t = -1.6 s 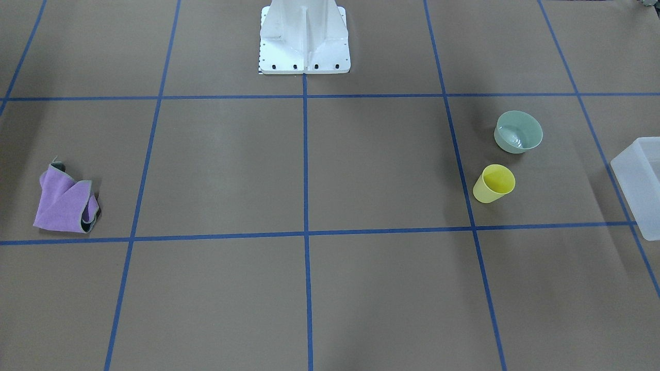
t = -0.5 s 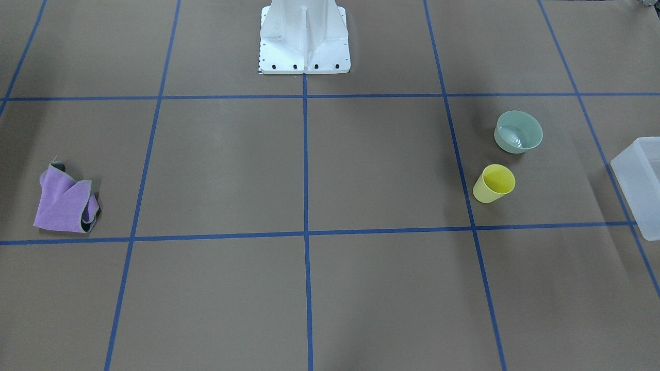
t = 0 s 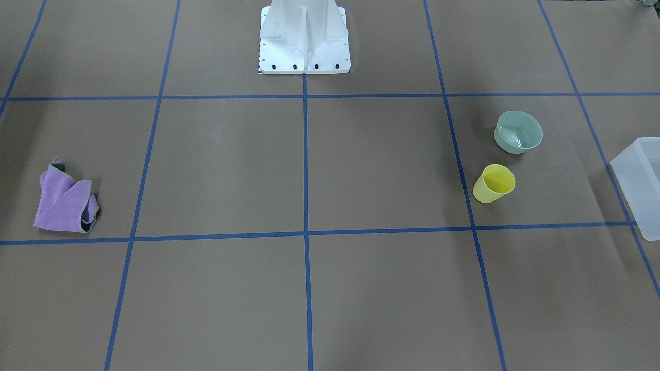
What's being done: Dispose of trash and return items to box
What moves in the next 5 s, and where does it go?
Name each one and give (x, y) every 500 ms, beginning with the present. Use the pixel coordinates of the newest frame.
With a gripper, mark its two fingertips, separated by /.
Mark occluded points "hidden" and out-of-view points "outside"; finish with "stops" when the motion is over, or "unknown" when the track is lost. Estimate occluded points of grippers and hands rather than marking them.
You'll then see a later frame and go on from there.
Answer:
pale green bowl: (518, 132) (518, 132) (518, 132) (518, 132) (518, 132) (518, 132) (518, 132) (518, 132) (519, 129) (521, 122) (523, 117)
robot's left gripper: outside outside outside outside outside/(635, 150) (597, 143)/(570, 146) (564, 135)/(537, 138) (556, 129)/(530, 131) (541, 130)/(521, 132) (527, 127)/(527, 127) (550, 114)/(550, 114)

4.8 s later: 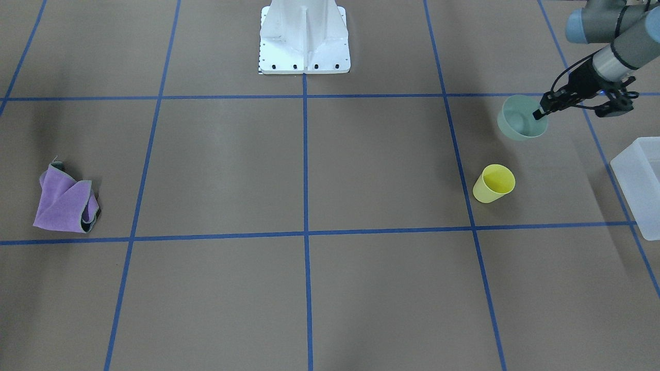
robot's left gripper: (535, 118)/(534, 118) (582, 121)/(581, 121) outside outside outside outside outside outside outside outside outside
robot's right gripper: outside (14, 143)/outside (27, 148)/outside (47, 156)/(1, 165) (69, 175)/(26, 183) (79, 181)/(37, 188) (79, 186)/(37, 192) (77, 188)/(34, 194) (73, 192)/(29, 197) (72, 201)/(28, 204) (79, 212)/(38, 216)

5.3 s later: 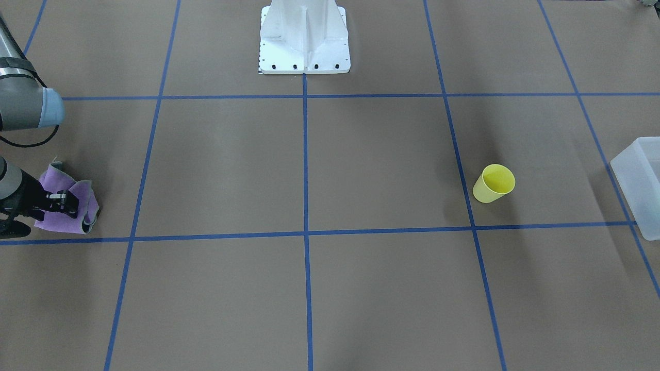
yellow cup: (494, 183) (494, 183) (494, 183) (494, 183) (494, 183) (494, 183) (494, 184) (492, 184) (529, 178) (569, 170) hidden
purple cloth: (66, 202) (52, 208) (37, 214) (23, 221) hidden hidden hidden hidden hidden hidden hidden
robot's left gripper: outside outside outside (628, 169)/(602, 181) (562, 176)/(536, 188) (530, 174)/(504, 185) (510, 179)/(492, 187) (500, 179)/(500, 179) (522, 165)/(521, 165) (576, 168)/(575, 168) outside
robot's right gripper: (77, 212)/(39, 216) (62, 215)/(59, 215) (48, 216)/(47, 217) (1, 211)/outside outside outside outside outside outside outside outside

